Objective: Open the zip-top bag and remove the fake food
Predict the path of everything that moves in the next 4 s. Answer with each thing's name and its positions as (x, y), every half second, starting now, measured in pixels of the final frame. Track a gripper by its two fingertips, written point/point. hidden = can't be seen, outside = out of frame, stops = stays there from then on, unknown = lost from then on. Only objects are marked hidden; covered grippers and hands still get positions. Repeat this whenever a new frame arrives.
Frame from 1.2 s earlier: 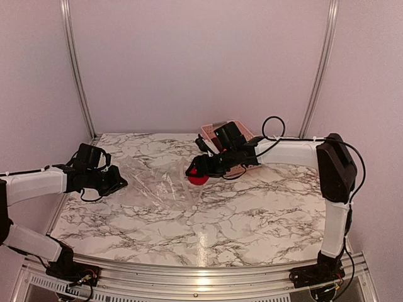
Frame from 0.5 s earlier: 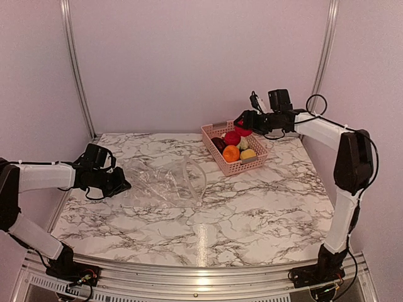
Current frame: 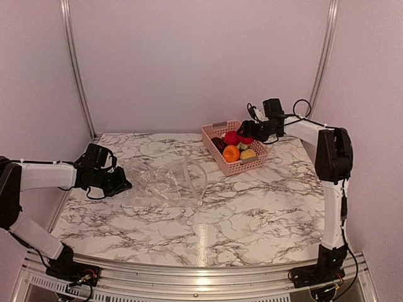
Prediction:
robot's left gripper: (131, 186)/(131, 186) (131, 185)/(131, 185) (133, 184)/(133, 184) (132, 185)/(132, 185) (131, 188)/(131, 188) (126, 188)/(126, 188) (121, 192)/(134, 185) (110, 157)/(129, 147) (108, 146)/(128, 137)
robot's right gripper: (237, 133)/(250, 137) (235, 136)/(251, 139) (238, 124)/(255, 127) (210, 143)/(224, 145) (184, 176)/(193, 177) (193, 180)/(193, 180) (192, 187)/(197, 187) (196, 145)/(214, 147) (232, 132)/(248, 135)

